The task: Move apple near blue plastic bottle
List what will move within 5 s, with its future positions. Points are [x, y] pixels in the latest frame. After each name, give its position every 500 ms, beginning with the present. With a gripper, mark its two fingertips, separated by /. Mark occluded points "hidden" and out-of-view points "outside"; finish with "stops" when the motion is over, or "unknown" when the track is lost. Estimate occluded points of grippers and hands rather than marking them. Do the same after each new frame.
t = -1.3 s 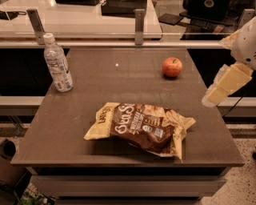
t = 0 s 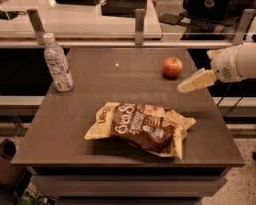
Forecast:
red apple: [172, 67] [172, 67] [172, 67] [172, 67] [172, 67] [171, 68] [169, 68] [168, 67] [167, 66] [164, 62] [158, 58]
robot gripper: [180, 88]/[208, 53] [174, 84]/[202, 53] [168, 80]/[195, 53] [166, 79]/[190, 55] [164, 77]/[187, 55] [162, 73]/[173, 59] [162, 71]/[167, 62] [161, 70]/[166, 62] [160, 69]/[165, 60] [157, 65]/[162, 56] [150, 62]/[156, 52]

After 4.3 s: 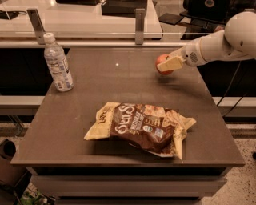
red apple: [166, 64] [160, 59] [154, 57] [138, 64] [122, 72] [106, 76] [91, 79] [85, 82] [84, 85] [85, 87] [84, 88]
robot gripper: [159, 68]/[164, 59] [153, 62]/[158, 53] [146, 61]/[152, 51] [130, 68]/[136, 58] [114, 77]/[119, 66] [98, 81]/[104, 70] [83, 85]/[89, 73] [77, 88]/[82, 76] [76, 93]/[80, 80] [78, 95]/[82, 82] [77, 96]/[81, 83]

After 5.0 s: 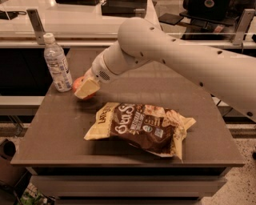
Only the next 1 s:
red apple: [84, 88] [86, 88] [93, 90]
robot gripper: [77, 96]/[81, 83] [76, 97]/[83, 80] [74, 104]/[90, 72]

